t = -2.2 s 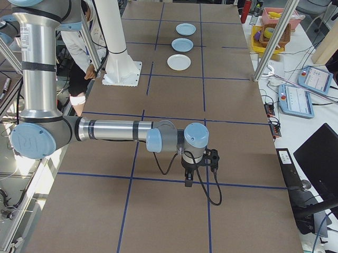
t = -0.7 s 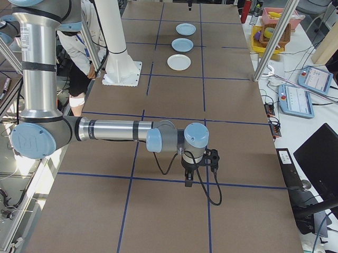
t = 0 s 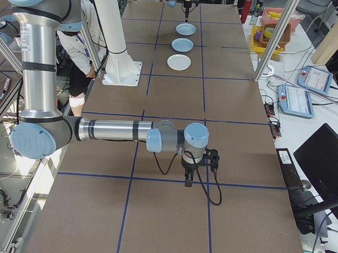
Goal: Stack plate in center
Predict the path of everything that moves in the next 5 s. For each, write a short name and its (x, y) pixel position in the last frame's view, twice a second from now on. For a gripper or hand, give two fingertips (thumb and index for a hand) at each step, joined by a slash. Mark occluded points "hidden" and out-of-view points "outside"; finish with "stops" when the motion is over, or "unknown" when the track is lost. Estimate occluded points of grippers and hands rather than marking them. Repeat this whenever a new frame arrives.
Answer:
light blue plate: (186, 29) (186, 29) (186, 29) (184, 29) (183, 30) (184, 33) (185, 36) (185, 40) (182, 44) stops
left gripper: (186, 22)/(186, 20) (186, 24)/(186, 22) (185, 26)/(185, 24) (184, 25)/(184, 24) (183, 25)/(183, 24) (184, 28)/(184, 27) (184, 31)/(184, 30) (185, 33)/(185, 31) (186, 34)/(186, 32) (185, 42)/(185, 40) (184, 51)/(184, 49)

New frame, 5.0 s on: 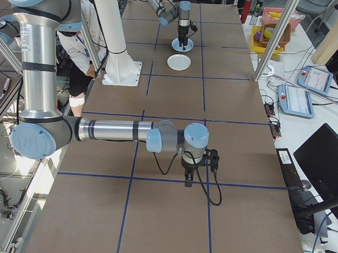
white plate: (179, 62) (179, 62) (179, 62) (180, 58) (182, 50) (184, 42) (183, 39) (181, 39) (181, 41) (182, 42) (182, 43)
left gripper: (184, 51)/(184, 49) (181, 53)/(181, 51) (178, 56)/(178, 54) (178, 52)/(178, 51) (180, 44)/(180, 43) (183, 36)/(183, 35) (183, 33)/(183, 32) (182, 33)/(182, 32) outside outside outside
human hand: (93, 76)/(89, 80) (91, 71)/(85, 73) (89, 65)/(82, 67) (88, 63)/(81, 65) (89, 64)/(82, 66) (90, 64)/(83, 67) (90, 67)/(83, 69) (91, 70)/(84, 72) (92, 72)/(87, 75) (93, 73)/(89, 77) (94, 75)/(92, 79)

